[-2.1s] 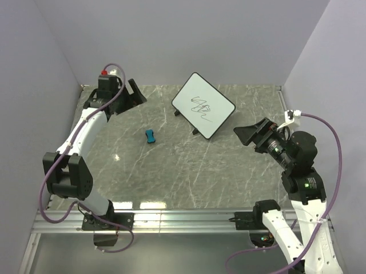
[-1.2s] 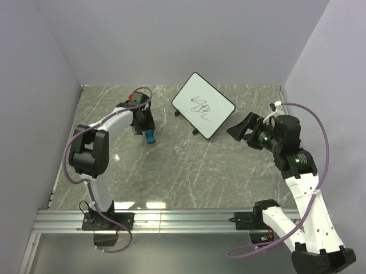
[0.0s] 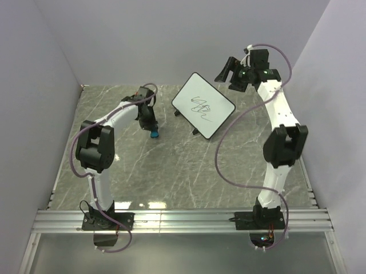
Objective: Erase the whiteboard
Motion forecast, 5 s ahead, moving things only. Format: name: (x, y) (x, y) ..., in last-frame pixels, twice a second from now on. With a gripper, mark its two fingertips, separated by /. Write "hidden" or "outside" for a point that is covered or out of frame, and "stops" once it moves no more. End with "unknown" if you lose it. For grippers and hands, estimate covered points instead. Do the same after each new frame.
blue eraser: (154, 131) (160, 124) (162, 122) (165, 117) (167, 117) (168, 119) (167, 118) (158, 117) (166, 122) (173, 127) (175, 132)
small black-framed whiteboard: (204, 106) (203, 106) (201, 108) (191, 114) (174, 123) (171, 126) stops
robot's left gripper: (155, 130)/(155, 130) (159, 124)/(160, 124) (162, 121)/(162, 121) (166, 116)/(166, 116) (167, 116)/(167, 116) (168, 118)/(168, 118) (171, 119)/(171, 119) (156, 116)/(156, 116) (172, 124)/(172, 124) (168, 125)/(168, 125) (173, 130)/(174, 130)
robot's right gripper: (216, 80)/(229, 87) (213, 91)/(225, 97) (208, 103)/(209, 103) (205, 106)/(205, 106) (177, 121)/(177, 121) stops

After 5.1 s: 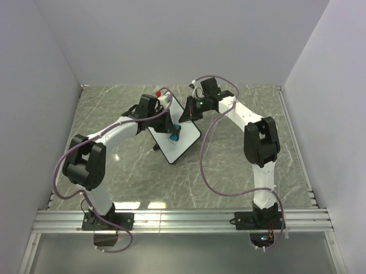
blue eraser: (176, 133) (175, 137) (172, 139) (171, 143) (164, 142) (161, 138) (163, 132) (152, 121) (174, 128) (168, 129) (155, 129)
robot's left gripper: (177, 133)/(177, 133) (177, 137)/(178, 137) (170, 136)/(170, 136) (176, 145)/(176, 145) (158, 138)/(158, 138) (162, 138)/(162, 138) (164, 129)/(164, 129) (153, 120)/(153, 120) (175, 127)/(175, 127) (162, 127)/(162, 127) (156, 128)/(156, 128)

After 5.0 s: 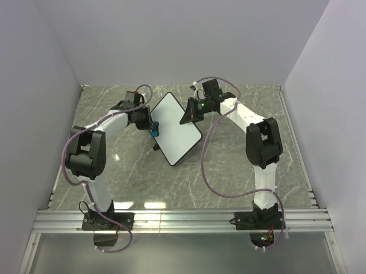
blue eraser: (155, 129) (170, 140) (175, 148) (160, 132) (144, 119) (133, 117) (130, 134) (132, 151) (138, 149) (140, 144) (139, 152)
small black-framed whiteboard: (173, 129) (172, 129) (172, 128) (171, 128) (170, 128) (167, 124) stops
robot's left gripper: (156, 128)/(156, 128) (182, 142)/(182, 142) (172, 147)/(173, 147) (161, 132)/(161, 132) (138, 115)/(138, 115) (131, 119)/(131, 119) (126, 132)/(127, 132) (124, 151)/(130, 148) (118, 153)/(136, 146) (126, 155)/(135, 151) (120, 157)/(139, 150)
robot's right gripper: (181, 124)/(181, 124) (180, 124)/(181, 124) (180, 123)/(180, 123) (180, 123)/(180, 123) (178, 123)/(178, 123) (174, 119)/(174, 119) (172, 124)/(183, 128) (185, 104)/(200, 106) (204, 136)/(220, 137) (213, 148)/(230, 147) (223, 159)/(240, 157)

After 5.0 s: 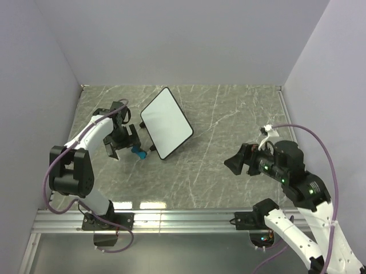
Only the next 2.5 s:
blue eraser: (139, 152) (137, 144) (137, 125) (139, 129) stops
robot's left gripper: (119, 158)/(138, 151) (116, 164)/(134, 155) (118, 140)/(132, 129) (116, 146)/(128, 131) (118, 137)/(134, 126) (118, 134)/(135, 124)
robot's right gripper: (225, 161)/(242, 159) (226, 166)/(243, 165) (222, 165)/(239, 164) (221, 160)/(238, 160) (218, 153)/(235, 153) (226, 144)/(241, 144)

